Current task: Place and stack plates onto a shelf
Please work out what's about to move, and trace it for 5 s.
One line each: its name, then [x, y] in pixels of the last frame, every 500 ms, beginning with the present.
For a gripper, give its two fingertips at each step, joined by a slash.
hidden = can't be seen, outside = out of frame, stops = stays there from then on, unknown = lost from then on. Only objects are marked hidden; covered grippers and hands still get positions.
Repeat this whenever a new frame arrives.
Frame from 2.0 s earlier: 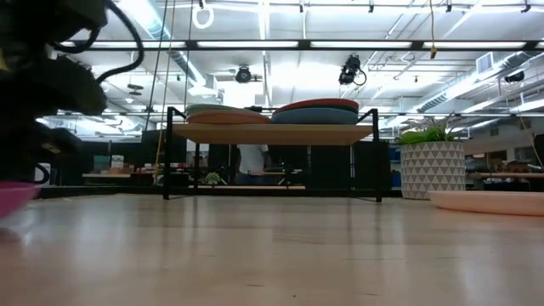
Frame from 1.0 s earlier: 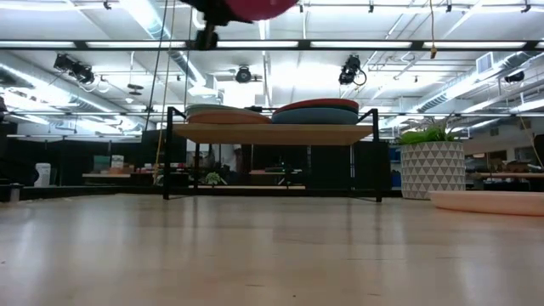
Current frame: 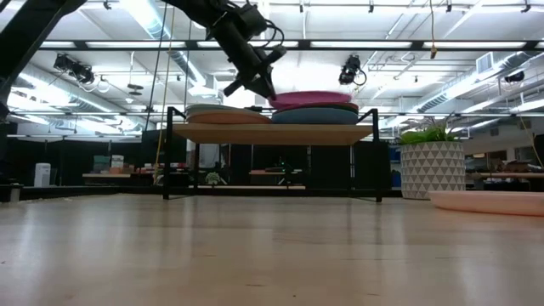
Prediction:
peach plate: [500, 202] [500, 202] [500, 202] [500, 202] [500, 202] [493, 186] [487, 170] [438, 115] [326, 3] [340, 1] [347, 0]
robot's left gripper: [274, 98]/[276, 96] [274, 86]/[281, 79] [283, 9]/[285, 0] [255, 4]/outside outside outside outside outside outside outside outside
robot's right gripper: outside outside [407, 35]/[407, 41] [450, 107]/[448, 115] [460, 169]/[443, 170] [447, 201]/[426, 199] [426, 193]/[423, 193] [351, 89]/[351, 90] [327, 24]/[327, 25] [352, 14]/[352, 15] [364, 3]/[365, 7]

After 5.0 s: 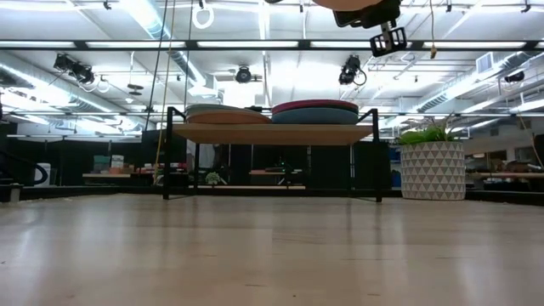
peach plate: [347, 0] [325, 2] [299, 14] [258, 68] [226, 110] stops
robot's left gripper: outside outside outside [207, 59]/[206, 60] [212, 74]/[212, 74] [224, 95]/[224, 95] [239, 27]/[239, 27] [245, 8]/[245, 8] [221, 14]/[221, 13] outside outside
robot's right gripper: [364, 3]/[365, 7] [349, 6]/[353, 19] [329, 12]/[332, 22] outside outside outside outside outside outside outside outside

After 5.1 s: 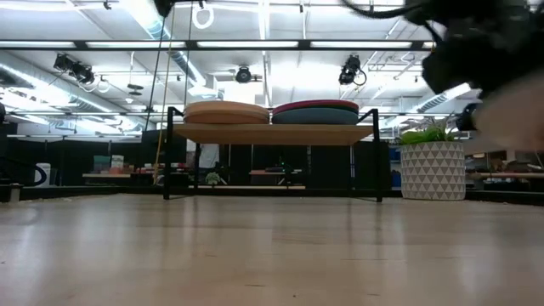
peach plate: [529, 114] [428, 50] [359, 11] [337, 10] [302, 12] [263, 14] [232, 25] [227, 71] [226, 96] [226, 100] [226, 100]
robot's left gripper: outside outside outside outside outside outside [246, 11]/[245, 12] [241, 69]/[241, 71] [246, 88]/[246, 89] [238, 55]/[240, 42] [224, 17]/[224, 7]
robot's right gripper: outside [454, 77]/[455, 80] [377, 67]/[378, 69] [358, 63]/[359, 64] [347, 44]/[351, 55] [350, 16]/[352, 25] [368, 0]/[368, 9] outside/[368, 4] outside outside [390, 4]/[389, 8]

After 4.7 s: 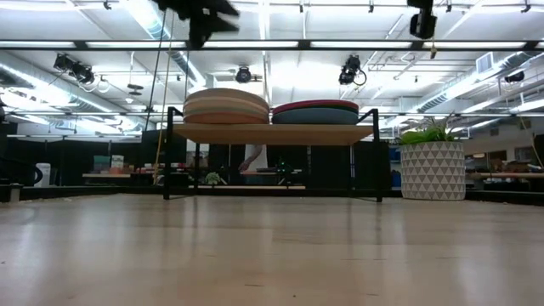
robot's left gripper: [237, 32]/[237, 18] [210, 16]/[210, 9] [172, 42]/[172, 40] [161, 92]/[161, 92] [155, 123]/[155, 122] stops
robot's right gripper: outside [396, 30]/[396, 32] [412, 54]/[412, 55] [412, 73]/[412, 73] [415, 59]/[415, 60] [413, 70]/[413, 71] stops

